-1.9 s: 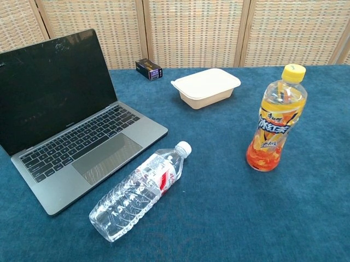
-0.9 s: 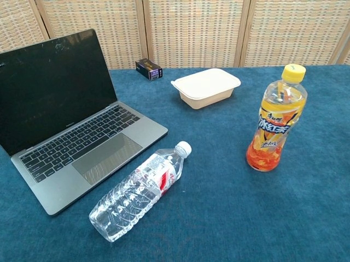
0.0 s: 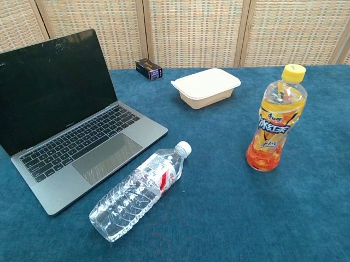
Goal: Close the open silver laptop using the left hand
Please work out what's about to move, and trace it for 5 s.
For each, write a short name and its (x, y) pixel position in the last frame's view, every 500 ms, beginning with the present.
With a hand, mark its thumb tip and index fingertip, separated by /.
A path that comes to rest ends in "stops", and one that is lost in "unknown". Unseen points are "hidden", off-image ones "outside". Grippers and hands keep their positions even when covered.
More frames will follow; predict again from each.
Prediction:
left robot hand: outside (11, 7)/(12, 0) (17, 38)/(19, 0) (0, 44)/(6, 9) (9, 50)/(23, 30) (9, 53)/(25, 37) (7, 55)/(25, 39) (7, 53)/(28, 43) (10, 51)/(34, 47) (16, 48)/(42, 45) (26, 51)/(54, 46)

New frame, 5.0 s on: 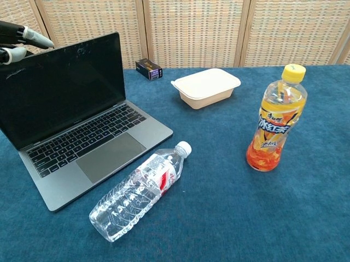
silver laptop: (75, 119) (77, 123) (79, 128) (81, 133) (83, 138) (88, 146) (91, 149) stops
left robot hand: (26, 51)/(54, 46) (36, 59)/(64, 53) (46, 70)/(75, 64) (53, 78)/(83, 72) (59, 84)/(90, 77) (67, 100)/(97, 93) (77, 123)/(106, 115) (82, 136)/(110, 129) (86, 145)/(113, 139) (88, 151)/(115, 145) (84, 135)/(107, 122)

